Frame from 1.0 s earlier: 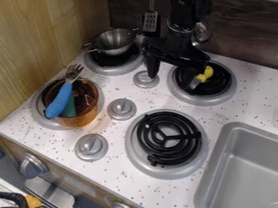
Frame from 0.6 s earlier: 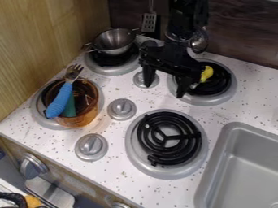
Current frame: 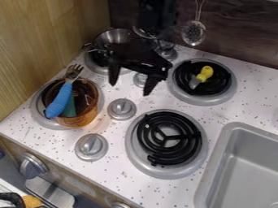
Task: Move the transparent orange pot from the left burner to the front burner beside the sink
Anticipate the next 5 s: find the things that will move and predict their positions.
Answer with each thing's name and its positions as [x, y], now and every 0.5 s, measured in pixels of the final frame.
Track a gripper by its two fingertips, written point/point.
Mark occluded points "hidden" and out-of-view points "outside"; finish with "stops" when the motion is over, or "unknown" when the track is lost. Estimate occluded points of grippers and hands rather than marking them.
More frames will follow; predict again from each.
transparent orange pot: [72, 102] [72, 102] [72, 102] [72, 102] [72, 102] [79, 99] [86, 97] [93, 94] [131, 96] [164, 110] [171, 120]
blue-handled fork: [64, 92] [64, 92] [64, 92] [64, 92] [64, 92] [73, 92] [83, 91] [93, 90] [132, 92] [165, 106] [171, 117]
green toy cucumber: [68, 104] [68, 104] [68, 104] [68, 104] [68, 104] [75, 101] [82, 97] [89, 94] [125, 96] [156, 111] [163, 122]
black robot gripper: [113, 85]/[146, 96] [92, 90]/[126, 99] [82, 96]/[116, 103] [84, 101]/[118, 107] [84, 106]/[118, 110] [94, 105]/[120, 108] [104, 104]/[122, 107] [114, 103]/[123, 105] [154, 105]/[162, 106] [186, 118]/[195, 120] [191, 127]/[203, 129]

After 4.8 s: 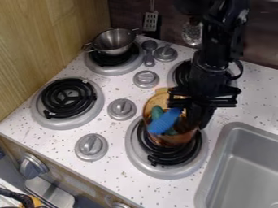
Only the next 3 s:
transparent orange pot: [171, 118] [170, 123] [170, 128] stops
green toy cucumber: [163, 120] [162, 125] [161, 129] stops
black robot gripper: [192, 127]/[202, 129] [190, 126]/[205, 128] [189, 126]/[208, 127] [183, 118]/[218, 117] [165, 94]/[200, 96] [134, 80]/[169, 85] [102, 79]/[136, 87]

